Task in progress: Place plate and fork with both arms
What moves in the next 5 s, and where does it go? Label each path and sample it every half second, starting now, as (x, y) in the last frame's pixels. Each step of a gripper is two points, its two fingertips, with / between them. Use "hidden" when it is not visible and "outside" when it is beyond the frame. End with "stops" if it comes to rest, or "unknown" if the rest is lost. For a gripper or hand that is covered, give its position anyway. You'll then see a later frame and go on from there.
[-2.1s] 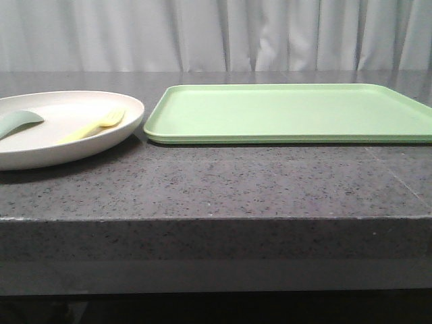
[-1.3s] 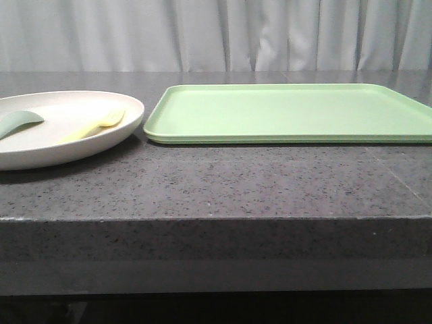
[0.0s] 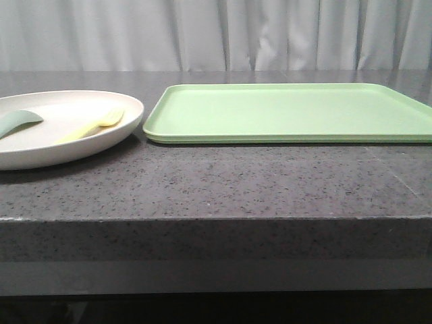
pale pink plate: (51, 129) (51, 129) (51, 129) (51, 129) (51, 129) (51, 129) (51, 129) (49, 129) (45, 122) (105, 99) (183, 73)
yellow fork: (91, 127) (91, 127) (91, 127) (91, 127) (91, 127) (91, 127) (91, 127) (88, 126) (83, 125) (144, 102) (224, 75)
grey-green spoon: (11, 126) (11, 126) (11, 126) (11, 126) (11, 126) (11, 126) (11, 126) (10, 124) (6, 114) (66, 95) (145, 73)
robot's left gripper: outside outside outside outside outside outside outside outside outside outside (65, 53)/(66, 52)

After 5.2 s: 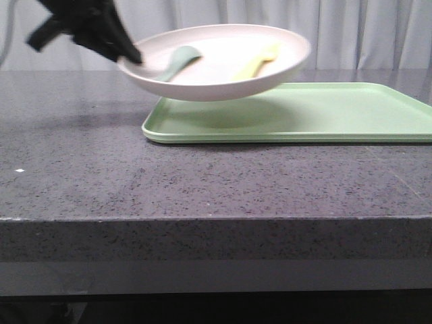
pale pink plate: (215, 62) (284, 85) (290, 99) (290, 103) stops
yellow fork: (257, 63) (318, 88) (323, 100) (325, 104) (325, 104) (325, 104) (325, 104) (325, 104) (325, 104) (325, 104) (322, 99)
grey-green spoon: (178, 64) (243, 86) (252, 99) stops
robot's left gripper: (130, 55)/(132, 54) (209, 76)/(211, 75) (209, 91)/(211, 90) (201, 81)/(223, 70) (189, 37)/(190, 36) (57, 44)/(57, 44) outside outside outside stops
robot's right gripper: outside outside outside outside outside outside outside outside (336, 11)/(384, 24) (307, 76)/(345, 85) (301, 95)/(337, 104)

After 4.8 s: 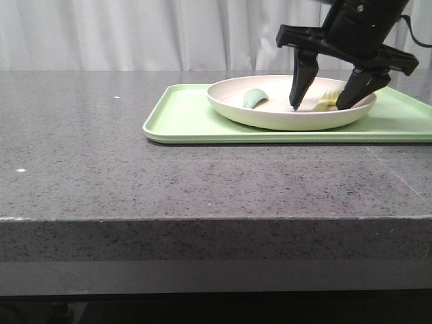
yellow fork: (325, 104) (318, 93) (311, 81) (337, 41) (401, 67) (399, 105) (401, 108) stops
robot's right gripper: (303, 93)/(339, 102) (305, 97)/(332, 104) (311, 84)/(318, 86) (337, 38)/(344, 40) (399, 65)/(406, 66) (393, 101)/(401, 101) (391, 95)/(411, 96) (422, 12)/(428, 13) outside outside outside

